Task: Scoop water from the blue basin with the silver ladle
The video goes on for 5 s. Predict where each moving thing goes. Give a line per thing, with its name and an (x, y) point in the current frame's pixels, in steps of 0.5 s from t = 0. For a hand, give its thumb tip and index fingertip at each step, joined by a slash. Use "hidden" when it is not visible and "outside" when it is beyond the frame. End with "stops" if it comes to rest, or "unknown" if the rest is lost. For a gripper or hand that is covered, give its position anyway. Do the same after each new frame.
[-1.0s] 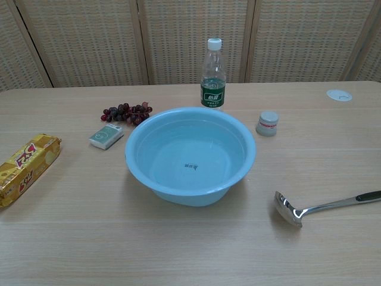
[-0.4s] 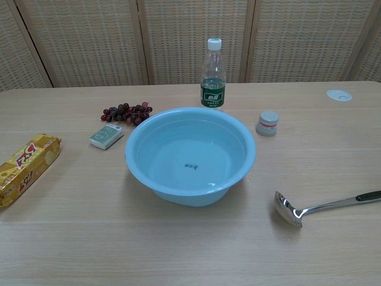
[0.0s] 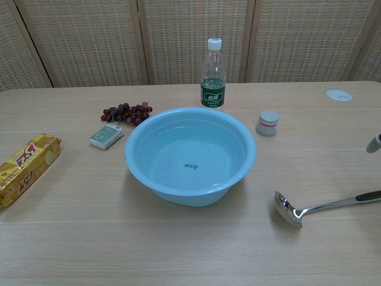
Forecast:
silver ladle: (324, 207) (324, 207) (324, 207) (324, 207) (324, 207) (324, 207) (323, 206) (321, 213) (321, 214) (310, 185) (285, 143)
five-fingered robot hand: (380, 182)/(368, 151) (376, 201)/(355, 175) (368, 202)/(355, 183) (364, 202)/(353, 187) (363, 203)/(354, 189) (363, 204)/(357, 195) (366, 201)/(360, 194) (370, 195)/(363, 188) (374, 187)/(364, 179) (362, 161)/(353, 154) (335, 120)/(327, 113)

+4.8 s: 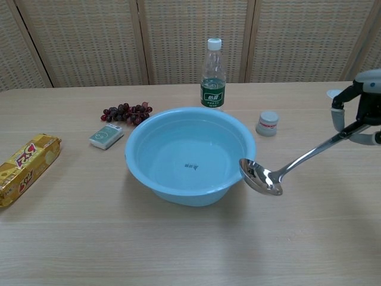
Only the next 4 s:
silver ladle: (299, 161) (264, 116) (236, 119) (221, 122) (223, 128) (219, 131) (215, 119) (220, 107) (226, 104)
five-fingered robot hand: (350, 138)/(341, 131) (313, 93)/(306, 87) (278, 91)/(271, 84) (257, 89)/(250, 83) (256, 94)/(250, 88) (254, 100)/(248, 93) (255, 89)/(250, 82) (263, 76)/(259, 68) (268, 71)/(265, 64)

